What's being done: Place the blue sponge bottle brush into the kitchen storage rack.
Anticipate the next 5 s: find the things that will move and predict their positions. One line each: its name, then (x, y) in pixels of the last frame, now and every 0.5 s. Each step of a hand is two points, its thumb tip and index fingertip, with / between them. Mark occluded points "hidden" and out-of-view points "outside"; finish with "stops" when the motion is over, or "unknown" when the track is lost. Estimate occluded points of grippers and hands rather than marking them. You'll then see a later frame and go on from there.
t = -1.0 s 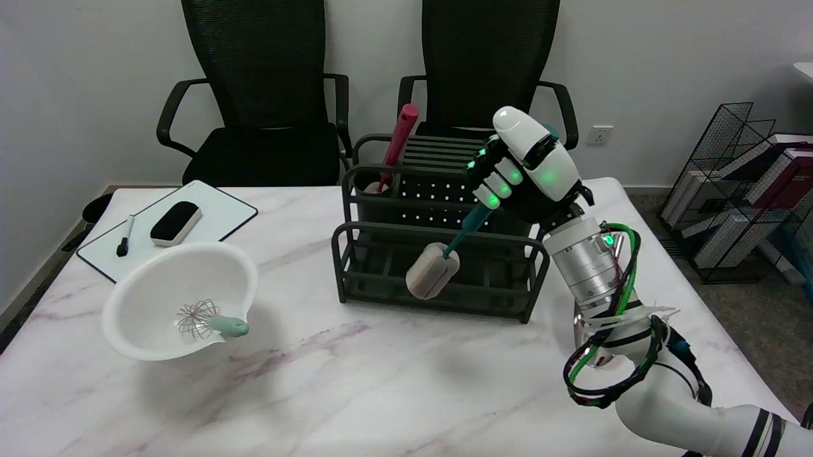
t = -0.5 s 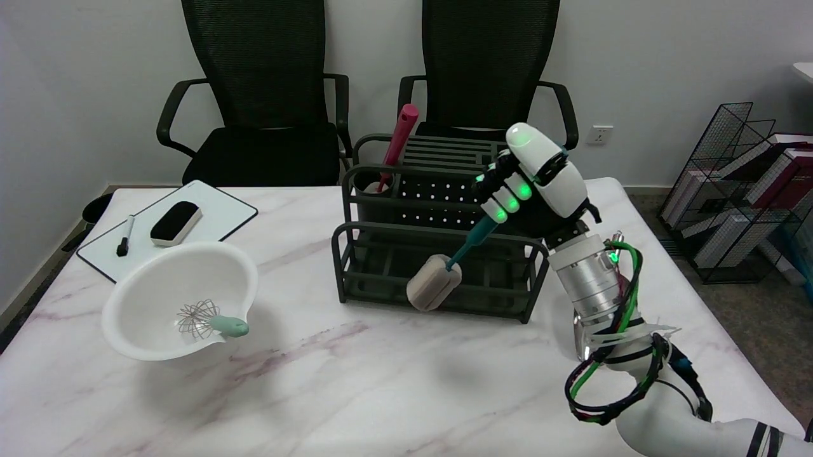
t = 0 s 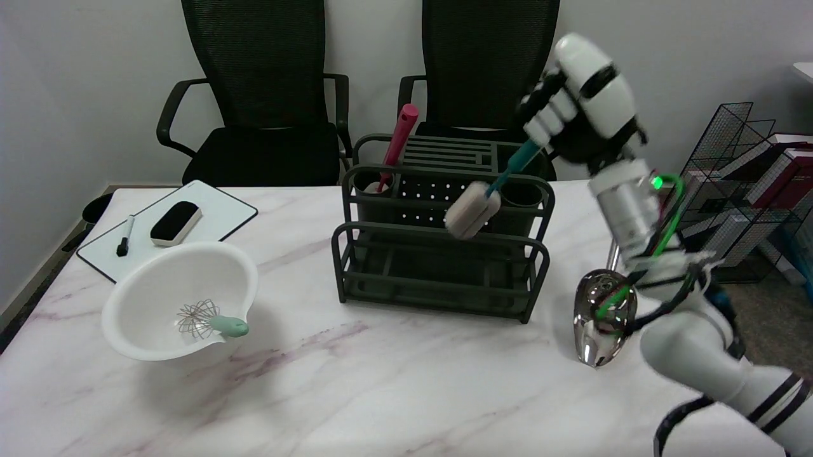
blue-handled sponge bottle brush: (520, 161) (593, 49) (601, 58) (599, 76) (589, 99) (576, 114) (566, 123) (559, 129) stops
five-fingered robot hand: (564, 43)/(550, 75) (645, 0)/(630, 0) (647, 0)/(632, 0) (643, 0)/(627, 2) (627, 0)/(613, 18) (607, 5)/(596, 37) (591, 17)/(581, 49) (579, 26)/(571, 56) stops

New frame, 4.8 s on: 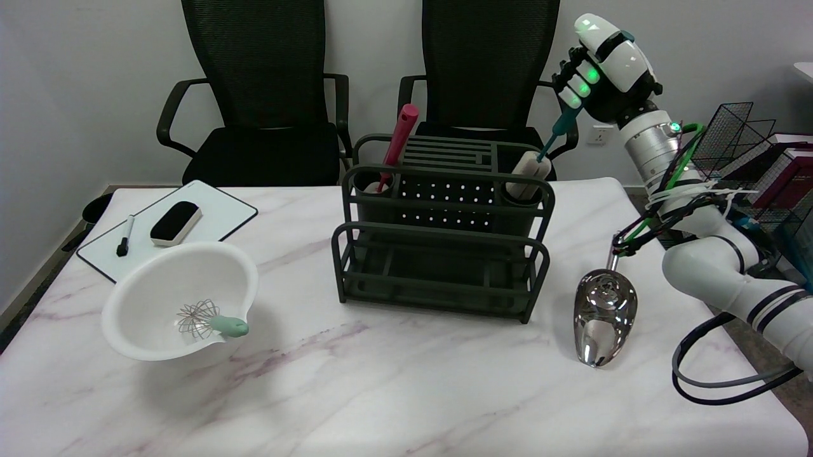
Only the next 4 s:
blue-handled sponge bottle brush: (563, 124) (558, 135) (552, 145) (549, 149) (548, 164) (549, 171) (556, 176) stops
five-fingered robot hand: (582, 23)/(574, 53) (575, 35)/(569, 65) (569, 47)/(564, 76) (562, 56)/(553, 83) (563, 73)/(542, 50) (575, 71)/(563, 16) (621, 90)/(602, 28) (641, 116)/(637, 54) (645, 163)/(654, 91)

